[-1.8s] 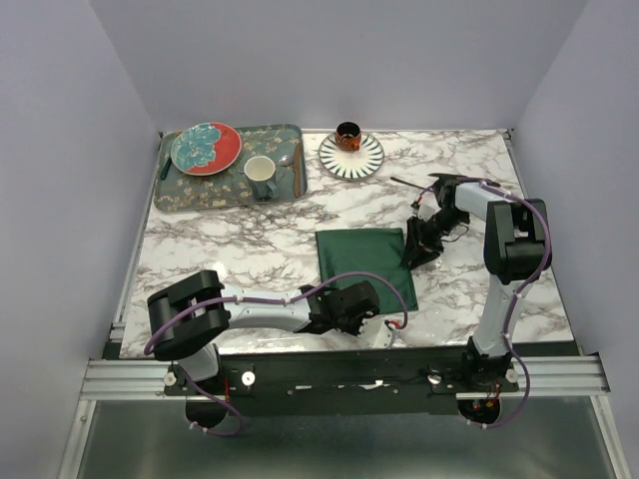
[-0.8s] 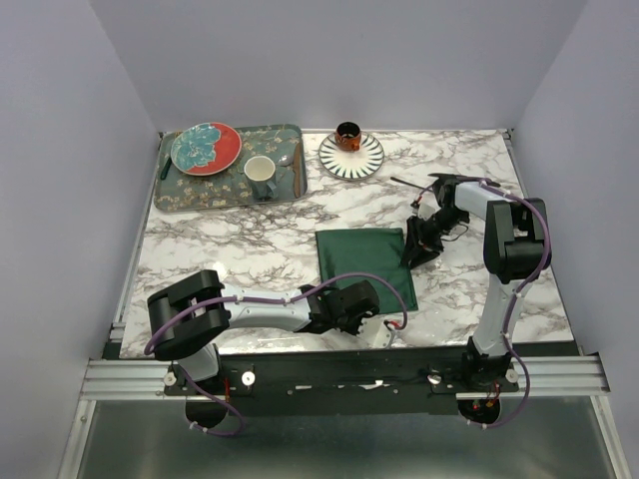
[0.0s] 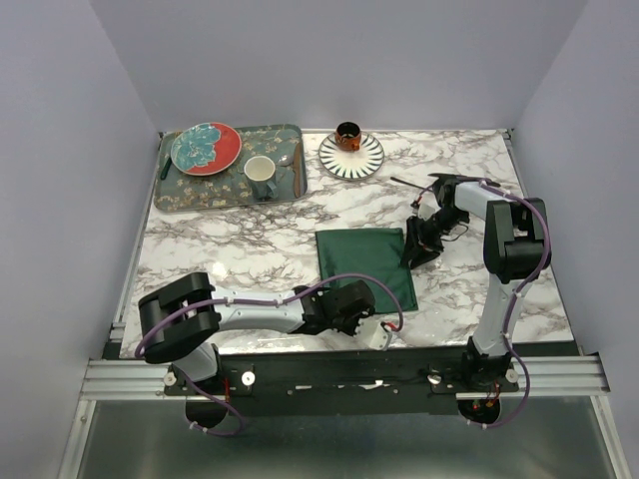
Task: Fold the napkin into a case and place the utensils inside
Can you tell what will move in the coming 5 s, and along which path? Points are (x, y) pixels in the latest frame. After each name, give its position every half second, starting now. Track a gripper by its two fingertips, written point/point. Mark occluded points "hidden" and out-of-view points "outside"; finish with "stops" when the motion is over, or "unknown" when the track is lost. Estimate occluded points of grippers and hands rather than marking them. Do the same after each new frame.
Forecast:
robot's left gripper: (349, 308)/(349, 308) (348, 311)/(348, 311) (347, 231)/(358, 262) (339, 232)/(353, 227) (350, 240)/(355, 236) (338, 248)/(343, 242) (357, 259)/(364, 252) (342, 277)/(351, 266) (349, 288)/(357, 280) (350, 299)/(359, 290) (344, 258)/(354, 275)
robot's right gripper: (401, 264)/(410, 267) (400, 263)/(411, 268) (401, 258)/(413, 261) (396, 222)/(401, 223) (373, 234)/(376, 235) (381, 238)/(383, 239) (381, 238)/(383, 239) (381, 238)/(384, 239) (382, 237)/(385, 238) (385, 231)/(390, 232) (390, 219)/(403, 216)

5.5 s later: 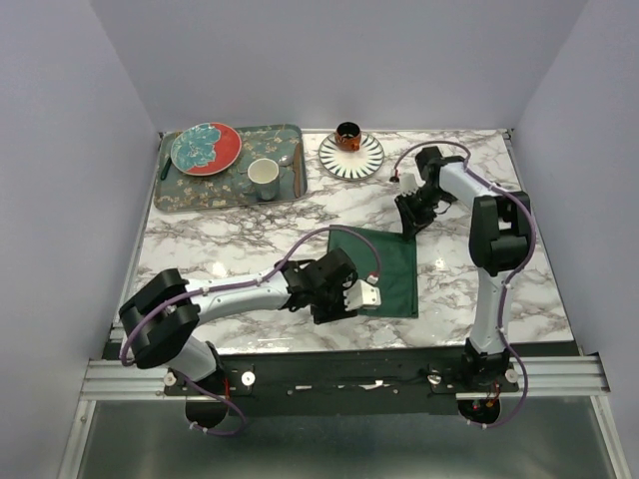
dark green napkin: (371, 272) (368, 272) (358, 271) (358, 271) (357, 271) (355, 270) (355, 270) (357, 271) (359, 276) (353, 279) (349, 280)
robot's left gripper: (333, 306)/(334, 320) (300, 269)/(302, 278) (294, 250)/(302, 274) (300, 251)/(309, 275) (316, 279)/(320, 303) (337, 308)/(336, 330) (348, 314)/(348, 314) (365, 314)/(365, 314) (341, 296)/(343, 316) (280, 256)/(289, 273) (308, 307)/(306, 326)
robot's right gripper: (404, 239)/(408, 237) (407, 265)/(416, 262) (409, 260)/(418, 258) (407, 264)/(414, 264) (405, 264)/(415, 262) (410, 260)/(425, 263) (405, 263)/(418, 268) (406, 264)/(416, 268) (413, 274)/(416, 275) (401, 293)/(408, 296) (400, 274)/(405, 273)

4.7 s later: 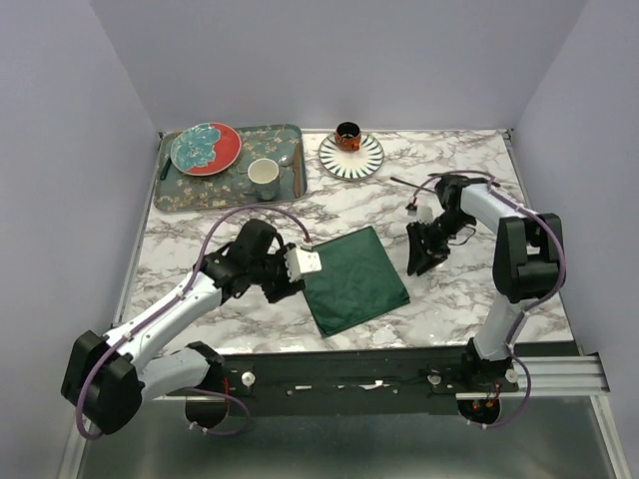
robot's left gripper: (292, 272)/(296, 293) (321, 320)/(317, 335) (330, 327)/(327, 338) (328, 328)/(326, 334) (330, 323)/(330, 323) (331, 312)/(327, 323) (329, 324)/(325, 333) (328, 326)/(325, 332) (327, 328)/(326, 329) (328, 321)/(328, 321) (347, 264)/(347, 264)
robot's right gripper: (408, 273)/(417, 274) (396, 289)/(399, 289) (394, 291)/(399, 292) (395, 289)/(400, 289) (395, 284)/(401, 284) (396, 282)/(403, 281) (395, 283)/(406, 282) (394, 283)/(407, 281) (394, 281)/(407, 280) (394, 282)/(407, 280) (393, 272)/(411, 270)

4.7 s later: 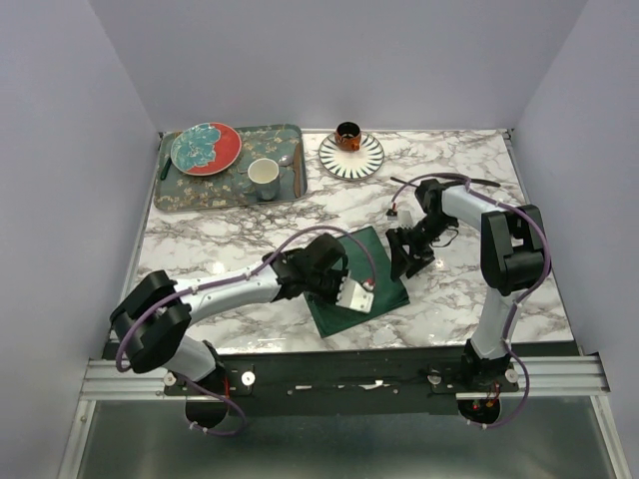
robot's left gripper: (338, 292)/(338, 292) (353, 252)/(353, 252) (360, 241)/(360, 241) (362, 229)/(362, 229) (363, 216)/(364, 230) (345, 196)/(352, 217) (313, 206)/(325, 225) (302, 212)/(316, 230) (298, 213)/(313, 229) (294, 214)/(309, 230) (290, 232)/(303, 246)
robot's right gripper: (393, 278)/(407, 277) (396, 270)/(414, 269) (397, 274)/(412, 275) (396, 275)/(410, 277) (396, 277)/(409, 280) (397, 280)/(411, 283) (403, 287)/(415, 291) (406, 298)/(414, 301) (403, 299)/(406, 300) (405, 293)/(405, 293) (410, 270)/(418, 268)

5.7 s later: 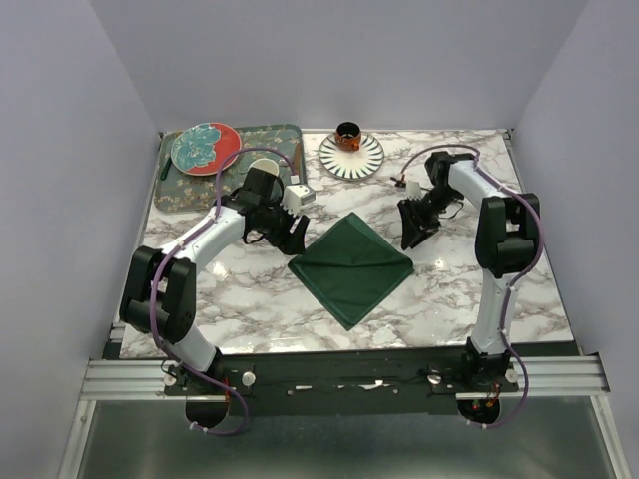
robot's left gripper: (291, 239)/(304, 251) (291, 240)/(304, 251) (293, 243)/(303, 251) (298, 250)/(300, 252) (297, 253)/(301, 255) (299, 247)/(306, 252) (301, 256)/(302, 257) (288, 215)/(308, 230) (284, 163)/(307, 187) (331, 261)/(348, 265) (345, 262)/(358, 257)
robot's right gripper: (403, 248)/(410, 247) (405, 261)/(407, 261) (407, 266)/(407, 266) (407, 267)/(407, 267) (407, 269)/(407, 269) (407, 269)/(407, 269) (407, 269)/(407, 269) (402, 249)/(420, 248) (393, 170)/(411, 159) (360, 256)/(367, 261) (353, 258)/(359, 268)

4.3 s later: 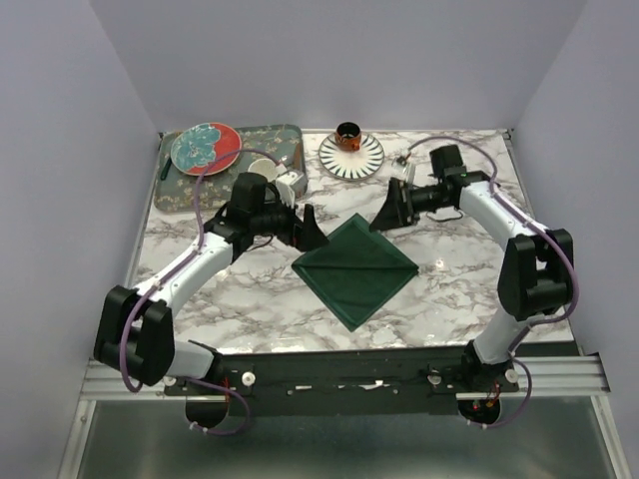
dark green napkin: (354, 270) (354, 270) (354, 270) (355, 268) (357, 267) (357, 267) (357, 267) (357, 268) (354, 272) (342, 290) (341, 291)
robot's left gripper: (311, 229)/(329, 240) (342, 261)/(356, 258) (340, 264)/(353, 256) (332, 261)/(343, 252) (325, 258)/(336, 251) (304, 236)/(312, 248) (307, 243)/(312, 250) (308, 233)/(315, 240) (301, 264)/(304, 267) (299, 276)/(303, 282) (343, 255)/(346, 263)
robot's right gripper: (370, 226)/(380, 227) (354, 257)/(361, 265) (353, 261)/(360, 273) (361, 254)/(366, 268) (362, 254)/(368, 267) (371, 238)/(378, 240) (385, 240)/(394, 239) (387, 246)/(397, 244) (381, 245)/(390, 243) (362, 259)/(370, 254) (392, 250)/(406, 250)

